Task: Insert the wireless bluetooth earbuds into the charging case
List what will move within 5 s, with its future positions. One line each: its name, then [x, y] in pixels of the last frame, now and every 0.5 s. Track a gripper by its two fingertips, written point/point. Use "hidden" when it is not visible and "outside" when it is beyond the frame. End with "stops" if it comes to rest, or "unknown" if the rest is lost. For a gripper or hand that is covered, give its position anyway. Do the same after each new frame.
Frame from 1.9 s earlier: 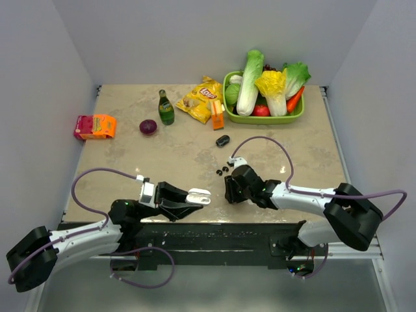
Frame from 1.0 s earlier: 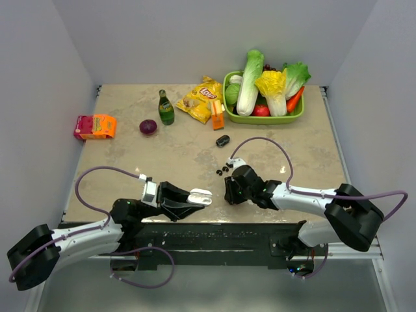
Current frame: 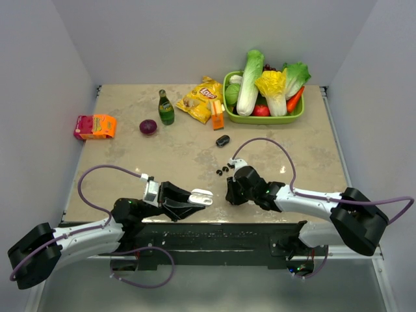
white charging case: [200, 198] [200, 198] [199, 195] [205, 200] [213, 204] [215, 205] [215, 206] [215, 206] [216, 204] [210, 198] [209, 198]
white earbud: hidden [229, 202] [225, 175] [222, 186] [220, 202] hidden hidden hidden [220, 207] [215, 202] hidden
robot's left gripper: [205, 198]/[204, 205] [205, 198]/[205, 205] [203, 196]/[203, 203] [207, 202]/[207, 209] [217, 205]/[217, 212] [219, 206]/[218, 212] [219, 207]/[218, 213] [219, 206]/[218, 213] [219, 205]/[218, 211] [213, 199]/[213, 206] [212, 199]/[212, 206]
robot's right gripper: [226, 198]/[229, 197] [228, 198]/[228, 198] [228, 177]/[228, 177] [228, 178]/[228, 178] [221, 202]/[221, 202] [216, 204]/[216, 204] [213, 202]/[213, 202] [212, 204]/[212, 203] [219, 188]/[223, 180] [224, 180]/[224, 180] [213, 187]/[213, 187]

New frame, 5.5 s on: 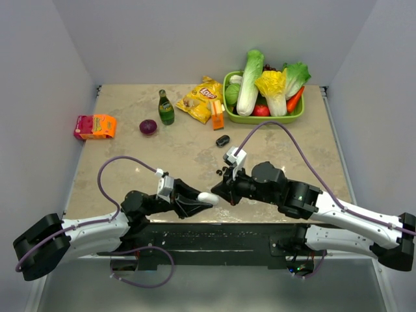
white charging case: [208, 198] [202, 182] [175, 169] [178, 154] stops
robot's left gripper: [212, 197]/[212, 204] [203, 182]/[206, 186] [175, 171]/[180, 170] [179, 156]/[184, 155] [160, 158]/[179, 152] [174, 168]/[191, 164] [176, 175]/[192, 173] [175, 178]/[191, 176] [176, 180]/[191, 179] stops
robot's right gripper: [212, 189]/[212, 189] [229, 181]/[236, 177] [222, 189]/[231, 185] [223, 188]/[233, 183] [225, 184]/[238, 179] [232, 167]/[249, 166] [234, 150]/[234, 150] [234, 142]/[234, 142] [233, 141]/[233, 142] [227, 143]/[227, 143] [221, 145]/[221, 145]

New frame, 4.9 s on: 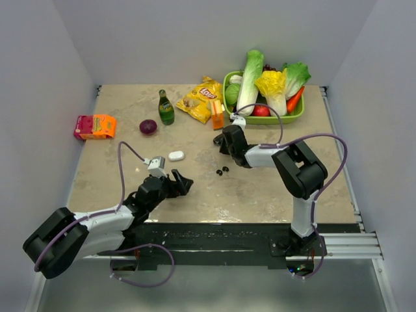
robot's left gripper: [177, 182]/[192, 181] [177, 183]/[192, 181] [181, 166]/[200, 164] [198, 152]/[218, 150] [205, 150]/[225, 148] [208, 144]/[227, 142] [207, 142]/[226, 140] [208, 139]/[227, 137] stops
robot's right gripper: [222, 145]/[222, 145] [217, 142]/[217, 142] [222, 131]/[231, 131] [240, 148]/[250, 147] [242, 152]/[251, 151] [243, 152]/[253, 150] stops

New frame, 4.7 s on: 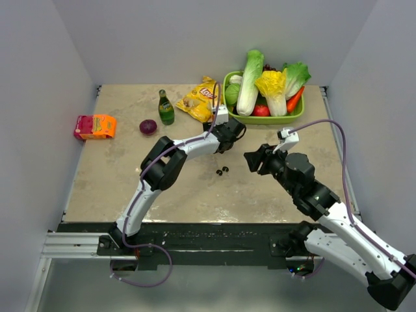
black charging case: hidden hidden hidden hidden hidden hidden [205, 177] [210, 191] [212, 188] [211, 184] [210, 182]
robot's left gripper: [208, 138]/[225, 136] [207, 139]/[225, 137] [207, 139]/[226, 137] [208, 139]/[226, 139] [210, 138]/[225, 139] [197, 148]/[212, 150] [202, 171]/[212, 182] [209, 183]/[215, 199] [213, 179]/[219, 199] [210, 173]/[219, 193] [208, 172]/[217, 191]
robot's right gripper: [245, 153]/[255, 152] [245, 153]/[256, 152] [245, 153]/[256, 152] [245, 153]/[256, 152] [245, 153]/[256, 152] [252, 147]/[263, 146] [237, 159]/[248, 156] [222, 180]/[234, 172] [212, 183]/[223, 174] stops

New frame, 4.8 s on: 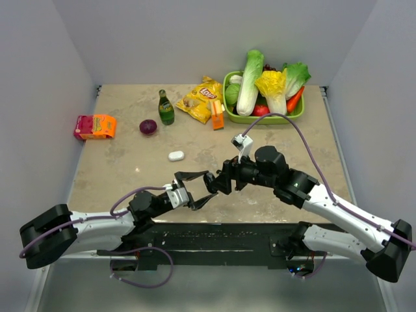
black charging case: [210, 183] [209, 181] [211, 181] [211, 181] [211, 181] [211, 181] [214, 181] [218, 176] [221, 174] [223, 173] hidden
robot's left gripper: [209, 172]/[218, 192] [207, 172]/[217, 190] [207, 171]/[216, 190] [207, 171]/[216, 190] [206, 171]/[216, 190] [207, 172]/[216, 191] [210, 170]/[219, 189] [213, 166]/[223, 185] [210, 163]/[224, 186] [208, 166]/[222, 187] [207, 170]/[219, 189]
robot's right gripper: [211, 183]/[222, 175] [214, 180]/[226, 172] [219, 176]/[231, 168] [212, 173]/[222, 168] [211, 174]/[218, 170] [214, 174]/[215, 173] [219, 172]/[219, 172] [223, 167]/[223, 167] [222, 165]/[223, 164] [228, 160]/[228, 159] [229, 157]/[230, 156]

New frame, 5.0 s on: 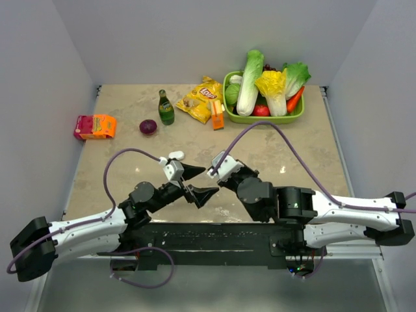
robot's left gripper: [205, 169]/[218, 187] [215, 162]/[225, 184] [223, 164]/[229, 184] [227, 173]/[229, 181] [226, 174]/[228, 181] [219, 174]/[221, 181] [204, 188]/[205, 195] [194, 187]/[194, 195] [199, 189]/[199, 196] [202, 193]/[202, 201] [204, 195]/[204, 202]
robot's right gripper: [229, 157]/[229, 157] [227, 160]/[228, 160] [224, 163]/[224, 163] [224, 164]/[224, 164] [223, 166]/[224, 165] [218, 165]/[235, 152] [232, 166]/[250, 161] [222, 175]/[238, 168] [211, 181]/[223, 164] [200, 190]/[210, 173] [198, 192]/[205, 178]

